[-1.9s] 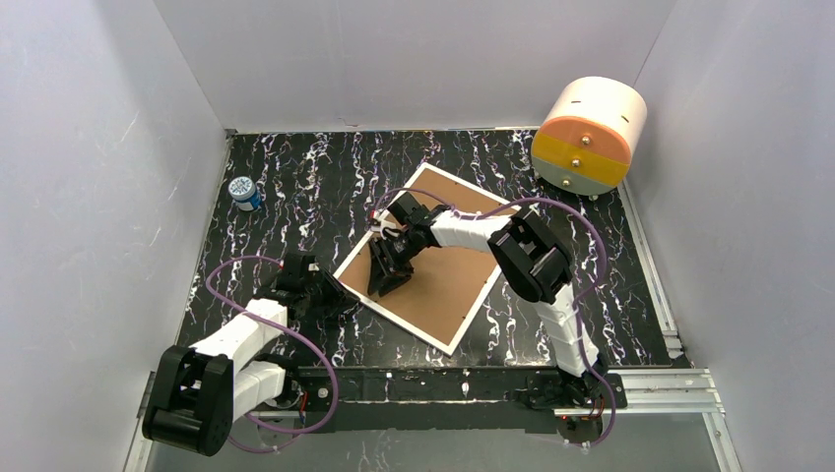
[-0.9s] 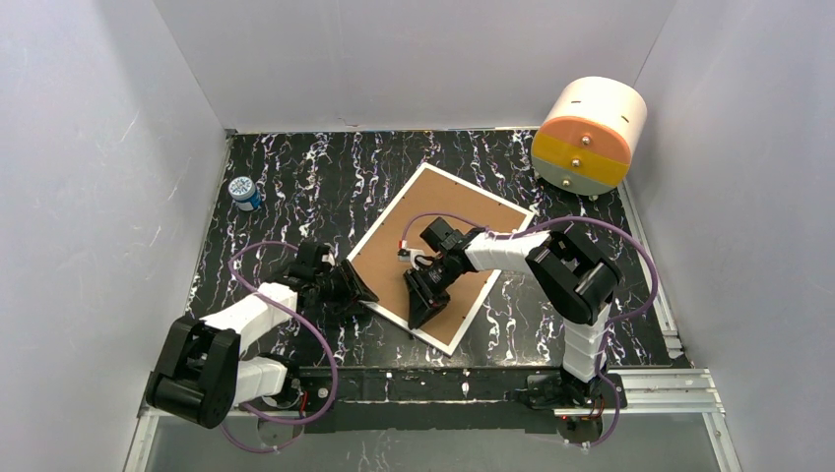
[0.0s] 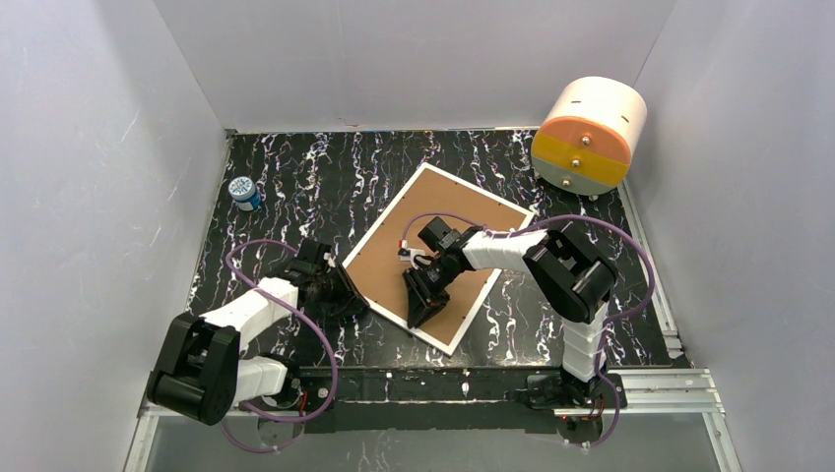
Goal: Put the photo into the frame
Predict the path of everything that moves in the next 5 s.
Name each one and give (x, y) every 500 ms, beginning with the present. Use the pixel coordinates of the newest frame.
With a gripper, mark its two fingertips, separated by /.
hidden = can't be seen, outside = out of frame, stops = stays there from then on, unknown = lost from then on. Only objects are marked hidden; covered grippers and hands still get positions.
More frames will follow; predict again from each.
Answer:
white picture frame with photo: (436, 249) (436, 249) (436, 249) (436, 249) (436, 249) (436, 249) (436, 249) (436, 249) (445, 256) (455, 263) (455, 263)
robot's left gripper: (359, 309)/(366, 303) (359, 309)/(366, 303) (359, 309)/(366, 303) (353, 270)/(373, 260) (343, 239)/(374, 234) (336, 241)/(361, 239) (344, 249)/(366, 244) (342, 249)/(365, 244) (359, 273)/(366, 270) (374, 307)/(379, 304) (368, 313)/(376, 308)
robot's right gripper: (409, 325)/(415, 324) (410, 324)/(416, 324) (408, 320)/(418, 320) (422, 271)/(443, 269) (501, 252)/(529, 263) (498, 265)/(517, 275) (502, 262)/(508, 264) (503, 256)/(513, 256) (477, 242)/(494, 249) (411, 249)/(431, 252) (389, 247)/(403, 248)

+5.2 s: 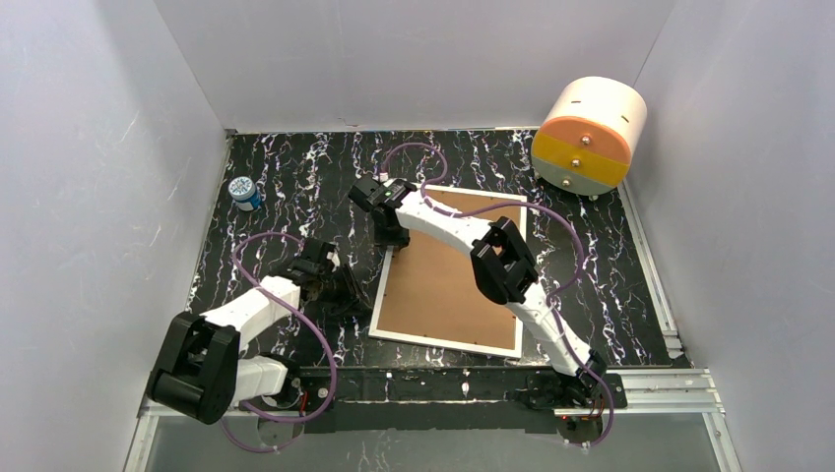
robot's left gripper: (361, 311)/(370, 305) (360, 307)/(375, 299) (376, 298)/(394, 287) (381, 296)/(396, 285) (378, 296)/(387, 290) (387, 300)/(390, 297) (385, 304)/(392, 298) (383, 301)/(395, 289) (378, 298)/(393, 285) (374, 298)/(388, 287) (380, 296)/(395, 284)

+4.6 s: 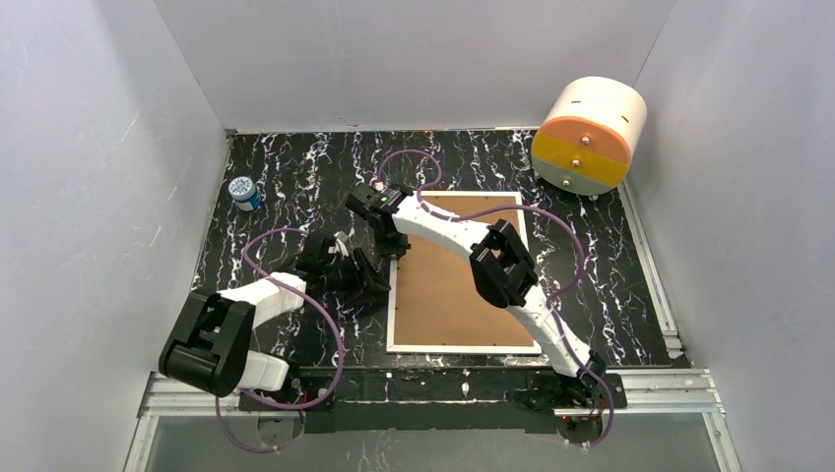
white picture frame with photo: (461, 267) (459, 267) (457, 266) (458, 265) (451, 247) (442, 235) (436, 226) (429, 216) (435, 214) (443, 215) (454, 221)
robot's left gripper: (374, 298)/(388, 287) (384, 295)/(398, 283) (391, 296)/(399, 288) (395, 292)/(398, 288) (387, 257)/(391, 254) (370, 217)/(375, 215) (372, 200)/(378, 198) (390, 193)/(398, 194) (411, 189)/(419, 191) (425, 194)/(437, 199) (444, 187)/(476, 204)
robot's right gripper: (395, 257)/(398, 257) (392, 256)/(395, 256) (390, 252)/(393, 252) (386, 239)/(396, 241) (409, 210)/(428, 214) (437, 191)/(456, 198) (438, 183)/(472, 198) (419, 163)/(449, 182) (420, 156)/(451, 176) (440, 161)/(469, 177) (465, 168)/(493, 186)

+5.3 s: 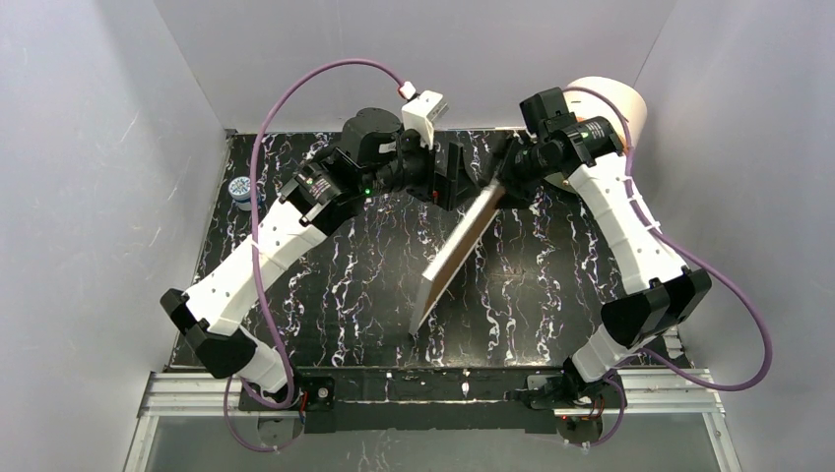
white picture frame with photo: (463, 227) (481, 240) (483, 241) (473, 242) (456, 245) (441, 248) (440, 252) (440, 256) (440, 256) (439, 254) (433, 251)
robot's left gripper: (446, 172)/(480, 188) (408, 168)/(444, 168) (400, 188)/(435, 185) (383, 212)/(417, 206) (338, 233)/(371, 222) (349, 211)/(380, 204) (368, 178)/(396, 172) (373, 165)/(402, 160) (384, 176)/(409, 174) (384, 178)/(409, 178) (377, 188)/(401, 189)
robot's right gripper: (474, 192)/(495, 205) (504, 217)/(508, 219) (499, 209)/(510, 216) (498, 215)/(503, 219) (481, 217)/(488, 223) (475, 229)/(486, 237) (476, 231)/(496, 240) (497, 216)/(524, 227) (470, 313)/(488, 316) (470, 343)/(495, 347) (476, 320)/(504, 325)

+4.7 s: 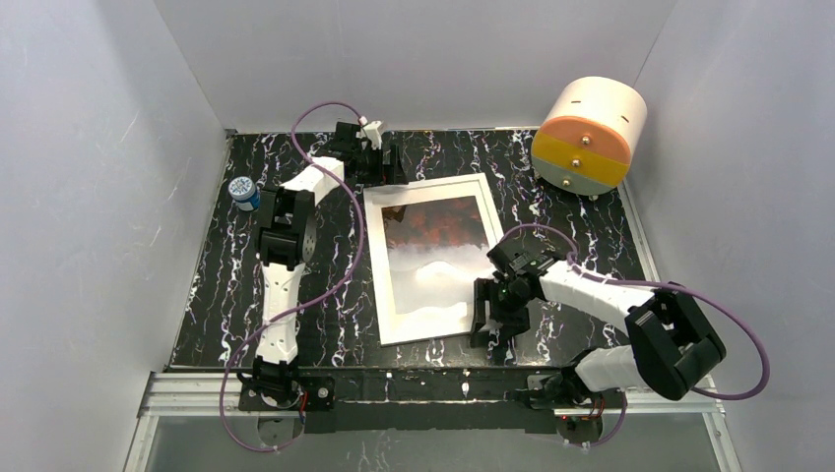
white picture frame with photo: (438, 253) (428, 250) (414, 250) (404, 252) (404, 252) (404, 252) (404, 252) (404, 246) stops
robot's left gripper: (384, 183)/(408, 183) (356, 201)/(382, 201) (312, 264)/(339, 261) (308, 282)/(343, 275) (321, 209)/(356, 204) (343, 199)/(374, 194) (352, 202)/(380, 198) (340, 218)/(363, 213) (335, 256)/(348, 252) (320, 231)/(346, 224) (280, 209)/(322, 197)
robot's right gripper: (473, 331)/(501, 336) (484, 297)/(510, 306) (481, 240)/(498, 246) (458, 203)/(479, 208) (464, 235)/(487, 243) (463, 300)/(486, 309) (463, 298)/(487, 308) (465, 246)/(487, 260) (454, 201)/(473, 210) (475, 191)/(499, 202) (533, 200)/(566, 209)

